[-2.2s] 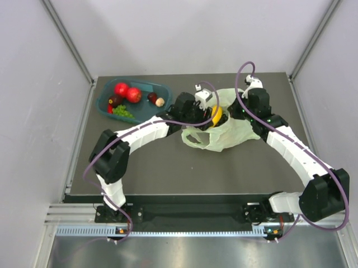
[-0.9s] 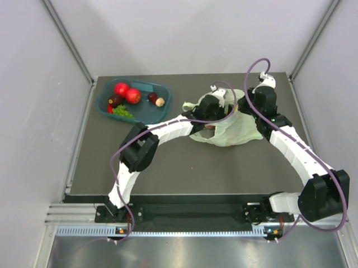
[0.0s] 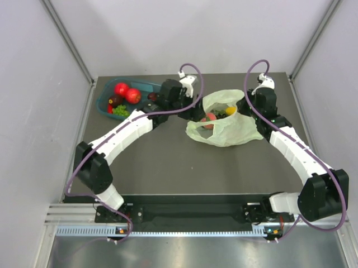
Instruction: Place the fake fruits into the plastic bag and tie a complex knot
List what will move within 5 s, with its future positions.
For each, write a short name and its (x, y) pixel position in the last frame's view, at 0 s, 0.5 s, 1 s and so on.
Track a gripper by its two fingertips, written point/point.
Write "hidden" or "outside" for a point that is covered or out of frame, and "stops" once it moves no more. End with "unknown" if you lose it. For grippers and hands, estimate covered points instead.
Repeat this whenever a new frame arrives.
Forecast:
beige garlic bulb: hidden (160, 102) (160, 102) (161, 103) (161, 103) hidden (189, 104) (214, 112) hidden hidden hidden
robot's left gripper: (192, 111)/(205, 115) (158, 99)/(170, 100) (148, 101)/(159, 99) (154, 107)/(165, 104) (158, 103)/(164, 101) (152, 97)/(158, 96) (185, 106)/(191, 108) (209, 108)/(215, 111) (225, 117)/(231, 120) (224, 120)/(236, 126) (215, 112)/(229, 120)

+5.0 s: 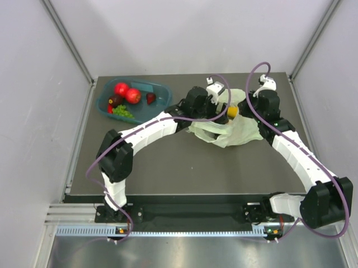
robot's left gripper: (213, 112)/(228, 121) (186, 101)/(202, 111) (178, 102)/(190, 113) (182, 110)/(190, 118) (187, 112)/(192, 118) (181, 115)/(190, 126) (179, 111)/(188, 121) (186, 111)/(191, 117) (189, 116)/(189, 116) (188, 111)/(188, 111) (187, 112)/(187, 112)
robot's right gripper: (239, 104)/(239, 104) (239, 104)/(239, 104) (238, 105)/(238, 105) (238, 105)/(238, 105) (238, 104)/(238, 104) (238, 104)/(238, 104) (238, 104)/(238, 104) (238, 104)/(238, 104) (238, 104)/(238, 104) (221, 104)/(232, 103) (194, 142)/(202, 135)

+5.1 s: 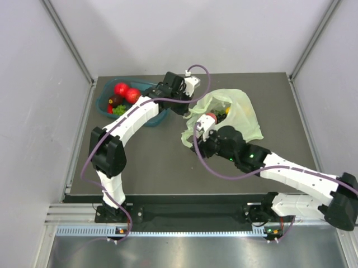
pale green plastic bag: (224, 119) (224, 119) (221, 121) (218, 122) (210, 123) (199, 131) (198, 134) (198, 135) (195, 137) (193, 137) (191, 138)
yellow mango: (230, 112) (230, 112) hidden hidden hidden hidden (191, 137) hidden hidden hidden hidden
pink peach: (209, 119) (209, 119) (207, 118) (206, 123) (198, 133) (189, 133) hidden hidden hidden hidden hidden
robot's left gripper: (187, 112)/(187, 112) (187, 112)/(187, 112) (187, 112)/(187, 112) (185, 90)/(185, 90) (176, 66)/(176, 66) (175, 92)/(175, 92) (174, 88)/(174, 88) (171, 85)/(171, 85) (169, 82)/(169, 82) stops
robot's right gripper: (191, 147)/(199, 138) (185, 148)/(191, 137) (190, 139)/(190, 139) (216, 103)/(216, 103) (231, 96)/(232, 96) (214, 107)/(218, 104) (211, 108)/(217, 102) (224, 115)/(227, 112) (228, 127)/(228, 127) (219, 143)/(219, 143) (201, 148)/(201, 148)

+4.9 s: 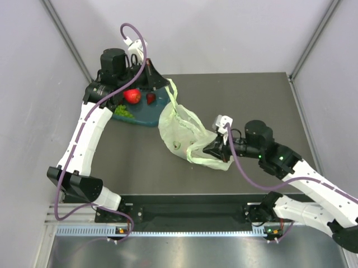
robot's left gripper: (169, 82)/(169, 82) (169, 84)/(169, 84) (169, 86)/(169, 86) (169, 88)/(169, 88) (167, 89)/(168, 89) (158, 93)/(167, 94) (172, 99)/(183, 105) (183, 112)/(193, 117) (198, 119)/(198, 119) (202, 105)/(202, 105) (204, 112)/(204, 112)
robot's right gripper: (203, 150)/(203, 150) (186, 144)/(187, 143) (189, 146)/(189, 145) (184, 144)/(184, 143) (174, 125)/(175, 125) (195, 112)/(196, 111) (197, 115)/(198, 114) (200, 113)/(200, 113) (202, 114)/(203, 113) (205, 122)/(205, 122) (196, 117)/(197, 116)

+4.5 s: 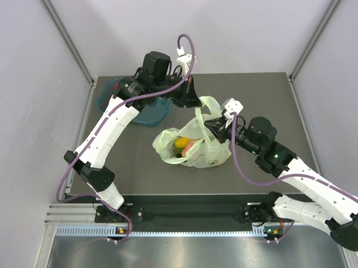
pink peach: (189, 150) (189, 151) (189, 151) (189, 151) (189, 152) (189, 152) (189, 152) (189, 154) (190, 157) stops
robot's left gripper: (202, 105)/(202, 105) (204, 112)/(205, 113) (194, 100)/(201, 104) (159, 107)/(173, 114) (161, 126)/(174, 138) (166, 132)/(175, 147) (178, 141)/(179, 142) (171, 123)/(171, 123) (177, 121)/(177, 121) (181, 120)/(181, 120) (173, 118)/(173, 118)
robot's right gripper: (204, 122)/(205, 122) (195, 117)/(196, 116) (190, 111)/(191, 110) (186, 107)/(187, 106) (184, 105)/(185, 104) (184, 107)/(185, 106) (184, 107)/(185, 106) (190, 114)/(191, 113) (186, 127)/(187, 126) stops

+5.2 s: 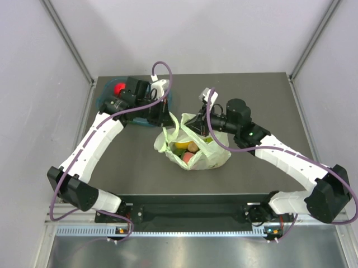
dark grape bunch: (181, 154) (182, 153) (183, 152) (183, 151) hidden (183, 151) (180, 149) (178, 147) (176, 147) (176, 148) hidden
robot's left gripper: (174, 125)/(174, 125) (184, 125)/(184, 125) (183, 122)/(183, 122) (186, 118)/(186, 118) (184, 115)/(184, 115) (177, 113)/(177, 113) (173, 111)/(173, 111) (173, 112)/(173, 112) (175, 113)/(175, 113) (172, 114)/(178, 117) (157, 106)/(161, 107)
robot's right gripper: (184, 125)/(185, 124) (183, 122)/(184, 121) (183, 120)/(184, 118) (181, 128)/(182, 126) (178, 134)/(179, 132) (177, 125)/(178, 122) (172, 119)/(177, 112) (170, 116)/(178, 108) (170, 113)/(177, 107) (173, 104)/(173, 104) (179, 103)/(179, 103)

